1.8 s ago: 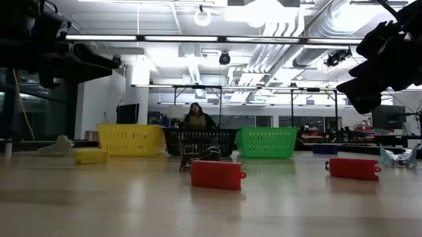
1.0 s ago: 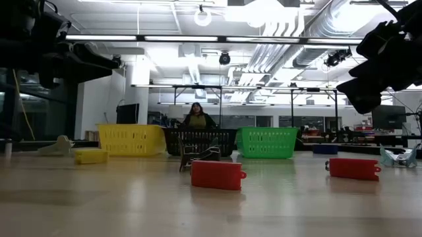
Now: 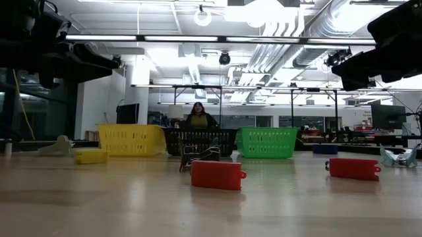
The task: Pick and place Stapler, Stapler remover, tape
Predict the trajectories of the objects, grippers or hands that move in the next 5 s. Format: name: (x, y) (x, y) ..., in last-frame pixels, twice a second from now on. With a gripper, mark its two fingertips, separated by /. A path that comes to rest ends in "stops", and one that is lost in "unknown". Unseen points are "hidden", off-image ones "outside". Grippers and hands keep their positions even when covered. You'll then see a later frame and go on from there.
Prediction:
robot's right gripper: (348, 61)/(333, 69) (325, 59)/(320, 71) (316, 64)/(320, 72) (314, 78)/(321, 84) (319, 88)/(327, 89) (338, 114)/(345, 112) (324, 133)/(328, 131) (318, 136)/(323, 134) (315, 137)/(320, 136) (320, 150)/(326, 148) (318, 151)/(322, 150)

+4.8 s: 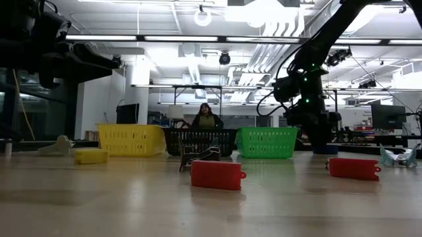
blue tape roll: (325, 149) (324, 149) (324, 149) (319, 138) (303, 121) (273, 108) (257, 110) (260, 127) (260, 134) (265, 149) (265, 150)
robot's right gripper: (318, 151)/(323, 149) (319, 151)/(322, 150) (321, 150)/(322, 150) (325, 143)/(326, 143) (299, 119)/(300, 119) (273, 106)/(273, 107) (263, 115)/(262, 116) (258, 129)/(258, 129) (257, 136)/(257, 136) (263, 146)/(264, 146) (265, 144)/(266, 144)

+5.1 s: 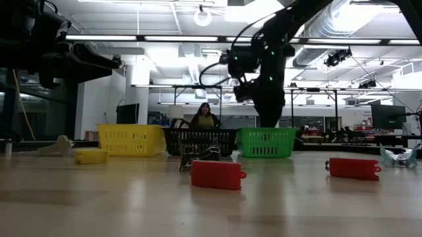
purple tape roll: hidden hidden hidden hidden hidden hidden hidden hidden (361, 120) (302, 108) (272, 116)
robot's right gripper: (264, 138)/(265, 139) (279, 107)/(282, 110) (311, 116)/(314, 117) (383, 113)/(391, 113) outside outside outside outside (375, 121)/(376, 122) (288, 104)/(288, 105) (267, 114)/(267, 115)

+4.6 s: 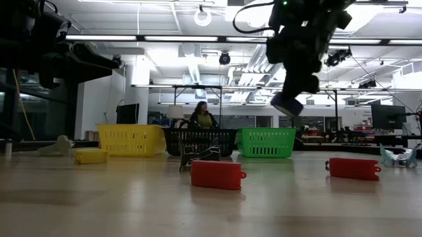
purple tape roll: (287, 105) (268, 119) (264, 130) (265, 131) (264, 130) (265, 131) (266, 132) (267, 133) (269, 132) (268, 139) (266, 146)
robot's right gripper: (281, 101)/(282, 102) (266, 118)/(266, 119) (259, 128)/(260, 129) (260, 128)/(262, 129) (258, 128)/(260, 129) (261, 128)/(263, 129) (263, 128)/(267, 129) (264, 128)/(268, 129) (265, 127)/(268, 128) (264, 126)/(273, 129) (258, 109)/(266, 111)

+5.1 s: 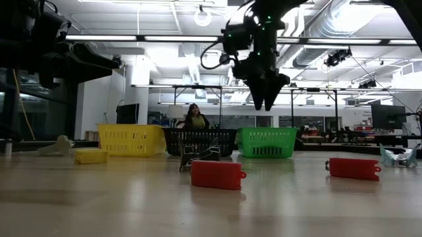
robot's right gripper: (261, 111)/(269, 111) (277, 128)/(284, 127) (267, 127)/(271, 127) (264, 127)/(268, 126) (265, 130)/(269, 130) (264, 143)/(267, 143) (265, 146)/(269, 144) (265, 146)/(270, 144) (267, 153)/(272, 152) (269, 154)/(273, 152) (268, 151)/(269, 150)

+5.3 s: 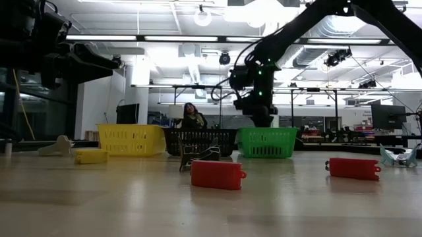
small red stapler: hidden (244, 123) (228, 122) (217, 122) (221, 131) hidden hidden hidden hidden hidden hidden
robot's right gripper: (260, 139)/(261, 139) (244, 126)/(244, 126) (222, 120)/(223, 120) (217, 127)/(218, 127) (219, 130)/(220, 131) (219, 133)/(220, 134) (212, 119)/(214, 119) (209, 116)/(214, 116) (211, 116)/(216, 116) (218, 131)/(225, 132) (217, 128)/(223, 129)

